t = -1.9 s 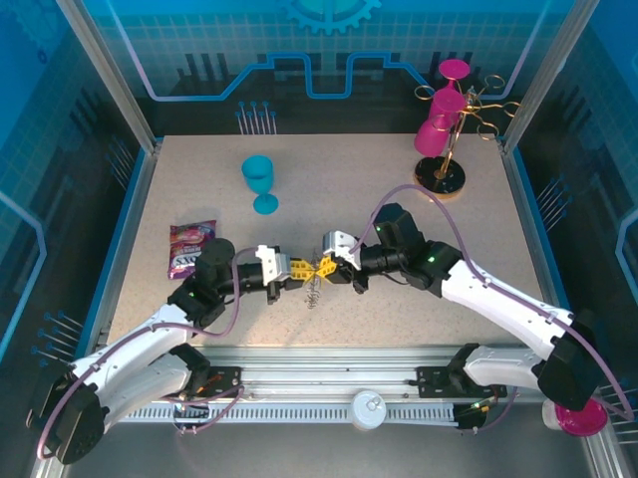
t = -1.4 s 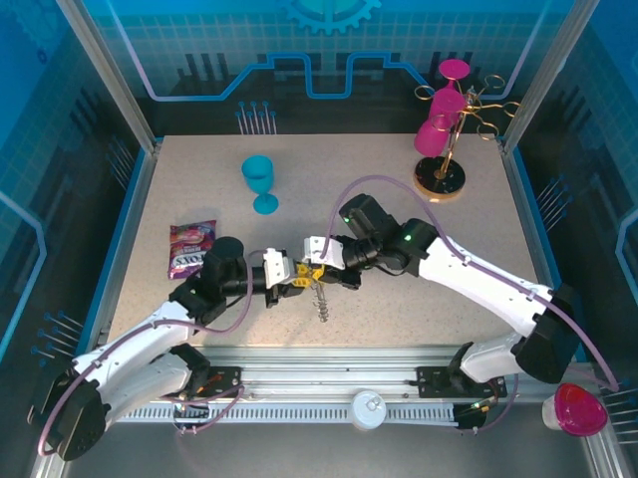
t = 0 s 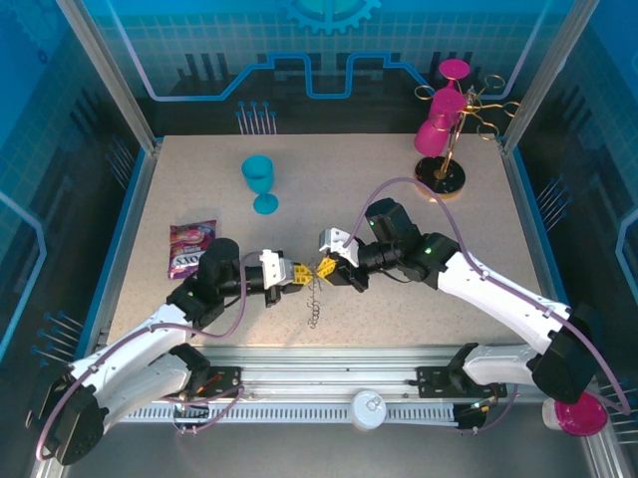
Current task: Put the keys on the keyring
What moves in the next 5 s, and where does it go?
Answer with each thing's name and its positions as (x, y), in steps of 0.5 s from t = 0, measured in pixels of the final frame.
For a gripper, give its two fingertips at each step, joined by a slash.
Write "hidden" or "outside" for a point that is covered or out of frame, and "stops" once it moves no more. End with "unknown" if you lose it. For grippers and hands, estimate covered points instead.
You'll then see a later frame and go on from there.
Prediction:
key with yellow tag: (324, 279) (323, 281) (313, 280) (311, 280) (315, 279) (314, 278) (311, 279) (309, 279) (320, 278) stops

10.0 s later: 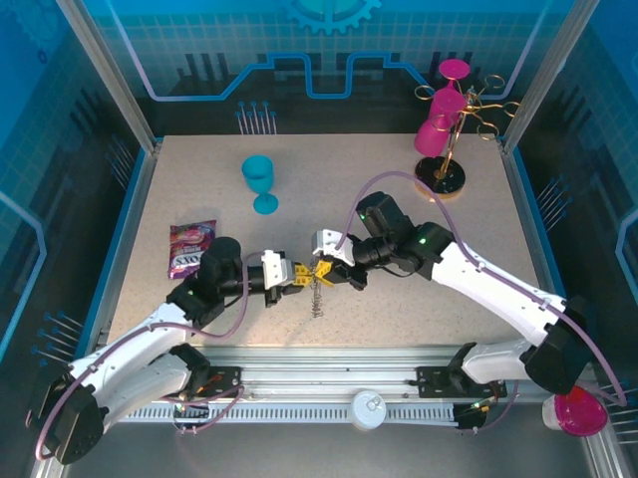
key with yellow tag: (324, 280) (314, 280) (309, 276) (308, 275) (309, 274) (310, 273) (311, 273) (312, 274) (314, 276) (315, 277) hidden
robot's left gripper: (312, 276)/(313, 278) (312, 279)/(312, 280) (311, 275)/(311, 276) (312, 272)/(312, 273) (312, 272)/(312, 272) (311, 271)/(311, 271) (311, 271)/(311, 271) (312, 273)/(312, 273) (311, 269)/(313, 278) (294, 245)/(300, 256) (248, 209)/(274, 227)
robot's right gripper: (319, 275)/(319, 274) (315, 278)/(315, 277) (328, 290)/(330, 274) (314, 284)/(318, 267) (317, 278)/(319, 269) (322, 271)/(322, 271) (324, 274)/(324, 274) (327, 272)/(327, 271) (330, 270)/(330, 269) (331, 268)/(331, 268) (298, 257)/(298, 256)

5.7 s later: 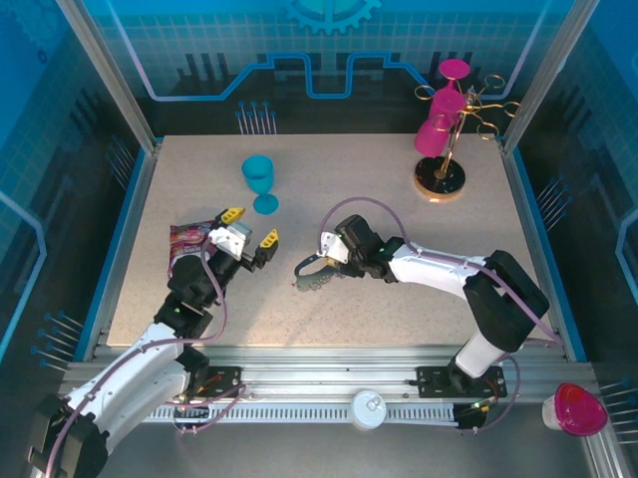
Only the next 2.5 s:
robot's left gripper: (245, 210)/(274, 228) (231, 208)/(269, 223) (196, 221)/(234, 217) (204, 231)/(239, 230) (210, 228)/(244, 229) (205, 220)/(240, 220)
robot's right gripper: (346, 256)/(348, 251) (388, 242)/(397, 233) (409, 242)/(425, 236) (411, 228)/(427, 224) (415, 226)/(431, 222) (415, 225)/(432, 221)

